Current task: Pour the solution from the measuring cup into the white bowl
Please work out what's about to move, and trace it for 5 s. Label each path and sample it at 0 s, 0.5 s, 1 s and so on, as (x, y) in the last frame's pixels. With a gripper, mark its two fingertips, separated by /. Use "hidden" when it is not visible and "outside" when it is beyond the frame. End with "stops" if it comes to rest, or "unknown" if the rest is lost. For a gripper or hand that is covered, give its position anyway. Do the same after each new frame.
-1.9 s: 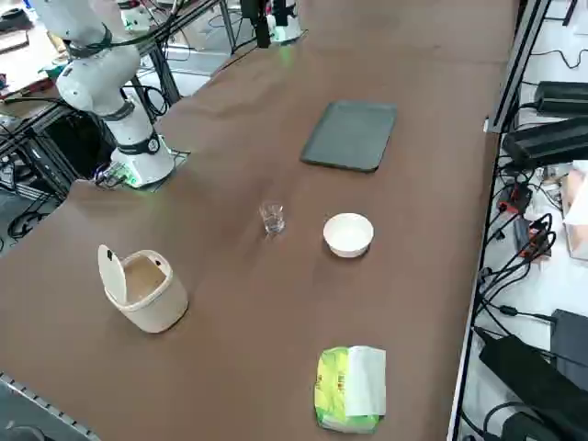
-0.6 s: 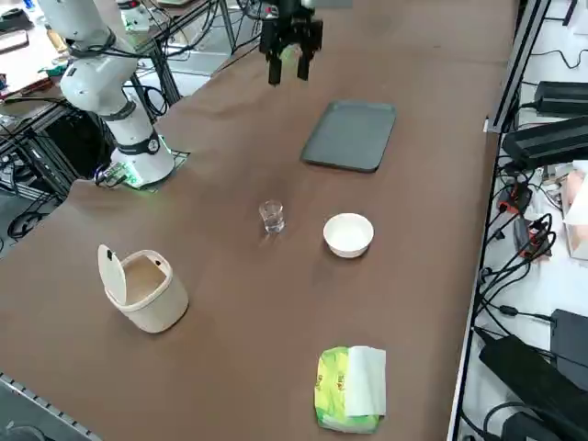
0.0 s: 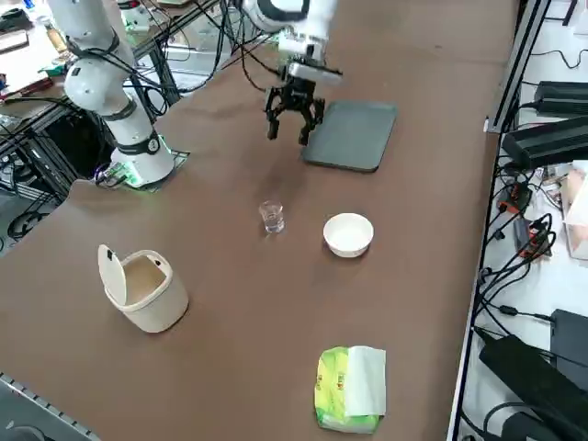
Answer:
clear measuring cup: (272, 217) (272, 217) (272, 217) (272, 217) (272, 217) (272, 216) (273, 216) (280, 211) (303, 196) (327, 181) (336, 186)
gripper: (271, 140)/(302, 146) (269, 169)/(299, 179) (266, 185)/(293, 198) (264, 203)/(289, 217) (262, 205)/(287, 219) (258, 210)/(282, 225) (258, 214)/(278, 226) (266, 209)/(286, 221) (286, 190)/(309, 200) (312, 183)/(339, 190) (328, 192)/(357, 197)

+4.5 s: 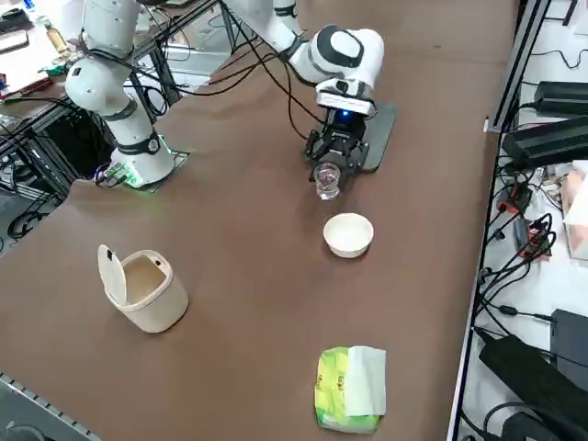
clear measuring cup: (327, 181) (336, 186) (344, 191) (351, 194) (351, 192) (349, 194) (346, 198) (344, 199) (342, 201) (339, 202) (336, 202)
gripper: (312, 183)/(339, 190) (328, 192)/(357, 197) (335, 192)/(362, 196) (336, 197)/(363, 201) (337, 194)/(364, 196) (334, 197)/(361, 198) (328, 196)/(356, 195) (322, 194)/(350, 190) (326, 194)/(353, 189) (324, 199)/(351, 194) (321, 201)/(348, 196)

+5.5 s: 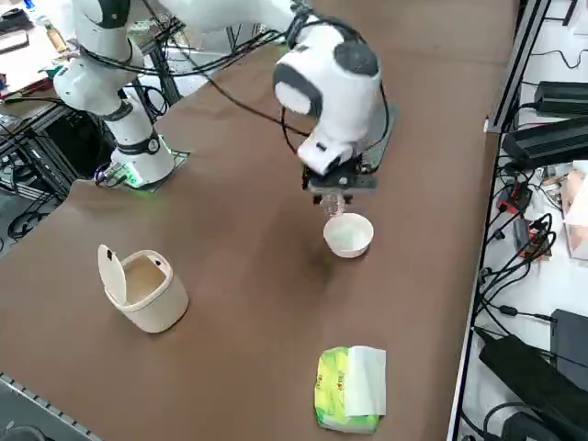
clear measuring cup: (333, 203) (305, 188) (278, 174) (274, 181) (270, 188) (267, 196) (268, 203) (269, 207) stops
gripper: (316, 202)/(344, 203) (299, 171)/(323, 183) (267, 171)/(287, 184) (253, 178)/(271, 191) (255, 184)/(274, 196) (255, 192)/(274, 204) (256, 203)/(274, 214) (257, 205)/(277, 217) (258, 201)/(283, 215) (265, 192)/(290, 205) (273, 170)/(300, 183)

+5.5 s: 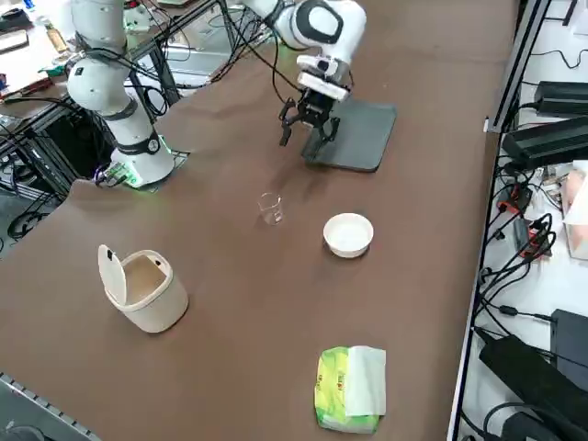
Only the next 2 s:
gripper: (281, 146)/(312, 159) (289, 129)/(321, 136) (300, 129)/(326, 123) (301, 110)/(318, 93) (286, 73)/(305, 50)

